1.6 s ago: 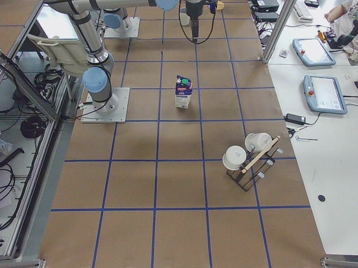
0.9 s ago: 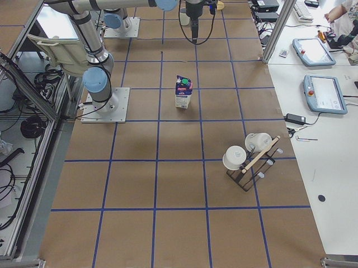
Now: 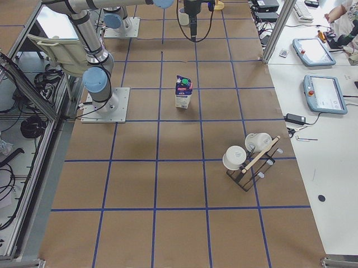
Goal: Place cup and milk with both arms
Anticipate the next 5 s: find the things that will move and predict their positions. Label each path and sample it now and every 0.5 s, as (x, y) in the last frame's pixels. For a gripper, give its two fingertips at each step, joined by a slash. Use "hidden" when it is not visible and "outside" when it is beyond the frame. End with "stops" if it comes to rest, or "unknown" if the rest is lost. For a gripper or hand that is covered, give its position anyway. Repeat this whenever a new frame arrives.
white cup: (184, 17) (184, 17) (184, 17) (184, 17) (184, 17) (184, 17) (184, 17) (185, 17) (188, 17) (191, 18) (198, 28)
robot's left gripper: outside outside outside outside outside/(191, 1) (182, 4)/(184, 11) (182, 12)/(183, 18) (183, 16)/(183, 18) (186, 16)/(186, 16) (194, 20)/(194, 20) (202, 28)/(202, 28)
robot's right gripper: (193, 30)/(194, 41) (193, 30)/(193, 41) (192, 30)/(193, 41) (192, 31)/(192, 42) (192, 32)/(193, 43) (193, 32)/(193, 43) (195, 37)/(195, 48) (195, 55)/(193, 66) (190, 66)/(186, 78) (183, 77)/(179, 88) (185, 81)/(181, 92)

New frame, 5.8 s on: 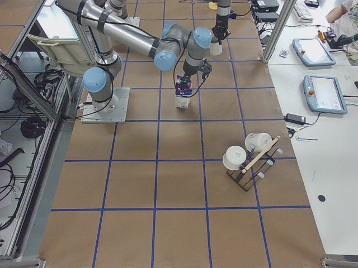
blue and white milk carton: (183, 92) (184, 92) (189, 89) (196, 83) (207, 74) (218, 64) (221, 60) stops
white cup: (215, 47) (214, 53) stops
robot's left gripper: (219, 45)/(220, 45) (218, 51)/(218, 52) (216, 52)/(220, 53) (217, 41)/(228, 44) (212, 20)/(222, 24) (201, 4)/(208, 10) outside/(194, 4) outside/(192, 0) stops
robot's right gripper: (186, 81)/(182, 90) (185, 82)/(183, 88) (189, 79)/(187, 84) (197, 72)/(195, 77) (210, 60)/(210, 65) (220, 52)/(220, 56) (223, 48)/(222, 52) (222, 46)/(222, 51) (221, 45)/(221, 51) (223, 38)/(222, 49) (215, 30)/(213, 41)

